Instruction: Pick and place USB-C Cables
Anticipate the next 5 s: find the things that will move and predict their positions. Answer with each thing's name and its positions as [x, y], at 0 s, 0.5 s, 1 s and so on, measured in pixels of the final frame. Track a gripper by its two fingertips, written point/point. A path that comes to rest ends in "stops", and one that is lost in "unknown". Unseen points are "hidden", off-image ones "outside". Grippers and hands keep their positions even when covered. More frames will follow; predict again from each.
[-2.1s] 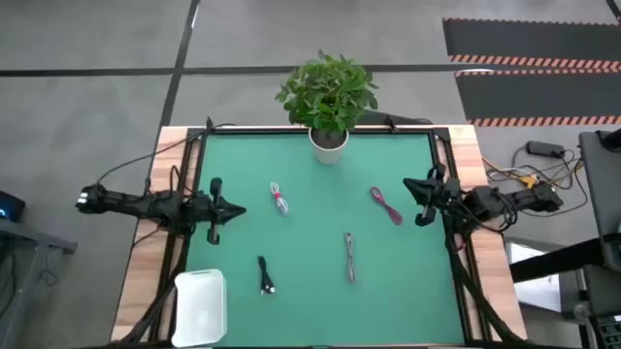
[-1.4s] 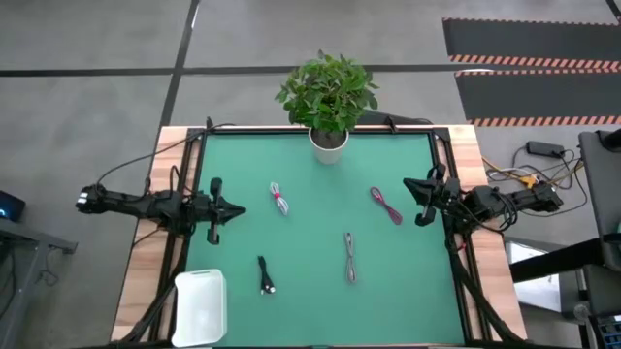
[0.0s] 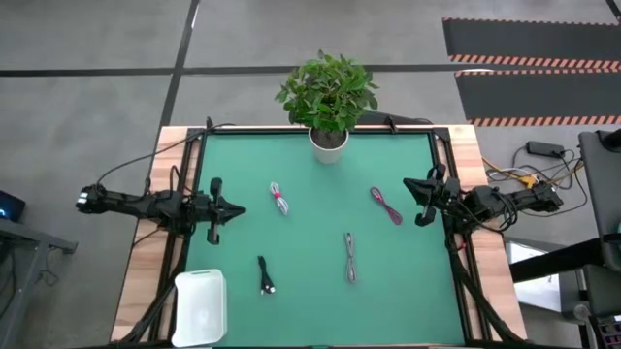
left gripper: [246, 209]/[246, 210] [246, 209]/[246, 210] [245, 207]/[245, 208] [238, 200]/[238, 202] [231, 194]/[231, 196] [236, 190]/[236, 192] [238, 187]/[238, 189] stops
right gripper: [404, 179]/[403, 181] [404, 179]/[403, 181] [404, 179]/[403, 181] [404, 178]/[403, 180] [408, 174]/[408, 176] [411, 174]/[410, 176] [398, 181]/[397, 183] [381, 188]/[381, 191] [366, 203]/[367, 206] [356, 229]/[358, 233] [349, 243]/[356, 248]

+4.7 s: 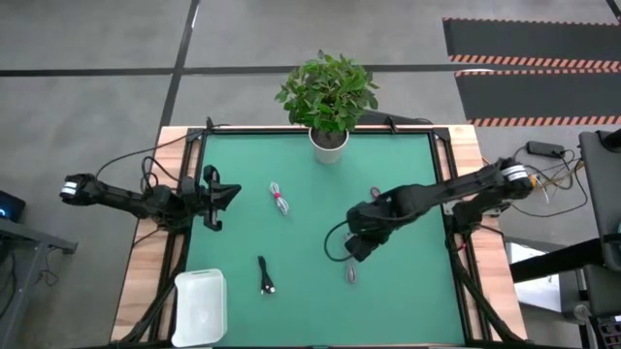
gray coiled USB-C cable: [350, 257] [350, 257] [350, 257] [350, 257] [350, 257] [350, 256] [349, 256] [309, 252] [290, 252] [292, 249] [309, 238]
left gripper: [242, 186]/[242, 188] [242, 186]/[242, 188] [244, 187]/[244, 189] [245, 188]/[245, 190] [245, 188]/[245, 190] [245, 188]/[245, 190] [245, 188]/[245, 190] [245, 188]/[245, 190] [246, 189]/[246, 191] [258, 194]/[258, 197] [285, 204]/[285, 208]
right gripper: [351, 239]/[354, 243] [347, 245]/[357, 251] [345, 249]/[358, 255] [344, 252]/[356, 257] [348, 254]/[352, 256] [348, 253]/[350, 256] [349, 253]/[347, 257] [307, 249]/[307, 253] [286, 248]/[286, 252] [287, 244]/[287, 248] [305, 233]/[305, 236]

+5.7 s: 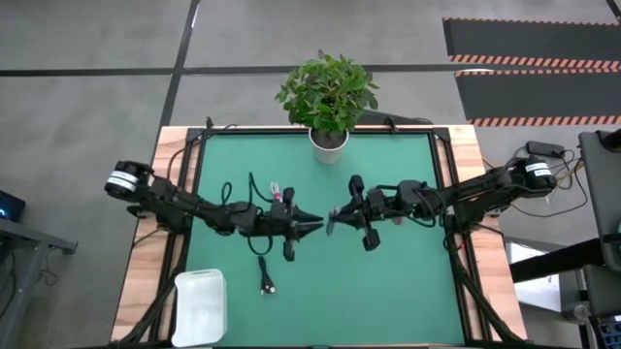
gray coiled USB-C cable: [332, 221] [332, 221] [332, 221] [330, 222] [327, 224] [275, 260] [222, 296] [193, 316] [192, 320] [194, 318] [196, 312]
left gripper: [324, 218]/[324, 225] [331, 216]/[332, 231] [335, 216]/[337, 228] [333, 218]/[335, 225] [329, 222]/[330, 226] [276, 257]/[276, 261] [224, 293]/[222, 296] [194, 312]/[191, 315] [194, 317]/[190, 319] [196, 316]/[192, 318] [198, 311]/[195, 313]
right gripper: [330, 216]/[330, 219] [330, 216]/[330, 219] [330, 216]/[330, 219] [332, 213]/[332, 220] [335, 207]/[337, 222] [345, 202]/[346, 217] [355, 198]/[356, 212] [361, 195]/[362, 208] stops

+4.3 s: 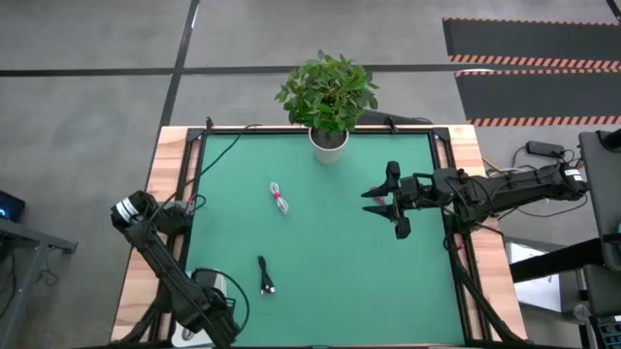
gray coiled USB-C cable: [193, 320] [195, 315] [198, 309] stops
left gripper: [195, 318]/[191, 320] [197, 313]/[194, 315] [200, 308]/[196, 310] [203, 306]/[196, 310] [206, 304]/[195, 310] [206, 303]/[194, 310] [205, 303]/[193, 310] [215, 301]/[203, 309] [232, 295]/[220, 304] [249, 284]/[238, 294] [266, 273]/[255, 284]

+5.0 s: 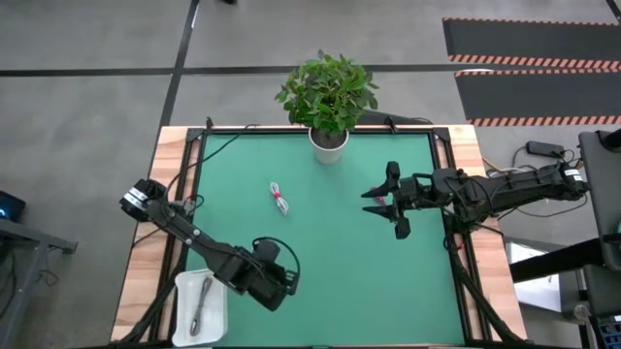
black coiled USB-C cable: hidden hidden [265, 275] [265, 275] [265, 275] [264, 275] [264, 275] [261, 275] hidden [309, 257] [302, 256]
left gripper: [266, 273]/[255, 284] [269, 272]/[257, 281] [271, 271]/[258, 278] [271, 272]/[257, 278] [270, 273]/[258, 278] [267, 274]/[261, 277] [266, 274]/[262, 276] [263, 274]/[259, 276] [278, 268]/[276, 270] [315, 255]/[314, 258] [309, 257]/[308, 260]
right gripper: [361, 195]/[362, 208] [361, 195]/[362, 208] [361, 195]/[362, 208] [361, 195]/[362, 208] [361, 195]/[362, 208] [361, 195]/[362, 208] [361, 195]/[362, 208] [361, 196]/[362, 208] [361, 196]/[362, 209] [356, 203]/[357, 216] [338, 205]/[339, 219]

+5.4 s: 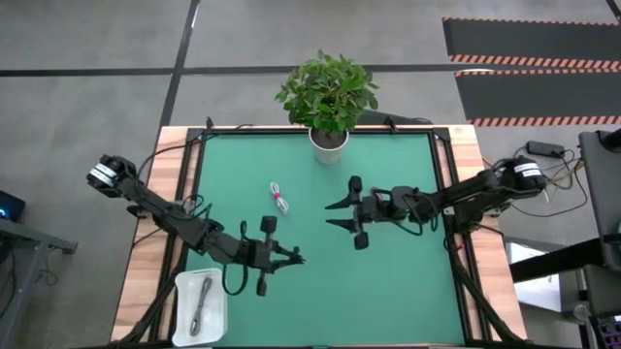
black coiled USB-C cable: [297, 256] [288, 252] [284, 250] [284, 246] [284, 241] [284, 234] [265, 247] [231, 277] [204, 299] [197, 306] [197, 305]
left gripper: [305, 259]/[304, 262] [294, 253]/[293, 256] [289, 249]/[288, 252] [289, 244]/[289, 247] [288, 237]/[288, 241] [288, 229]/[288, 233] [268, 244]/[267, 247] [233, 274]/[229, 277] [206, 296]/[202, 299] [199, 302]/[195, 305] [199, 302]/[195, 304]
right gripper: [324, 207]/[325, 221] [313, 212]/[314, 226] [307, 219]/[310, 232] [306, 222]/[310, 237] [302, 223]/[307, 240] [300, 216]/[305, 234] [304, 210]/[308, 229] [307, 212]/[310, 230] [309, 214]/[313, 232] stops

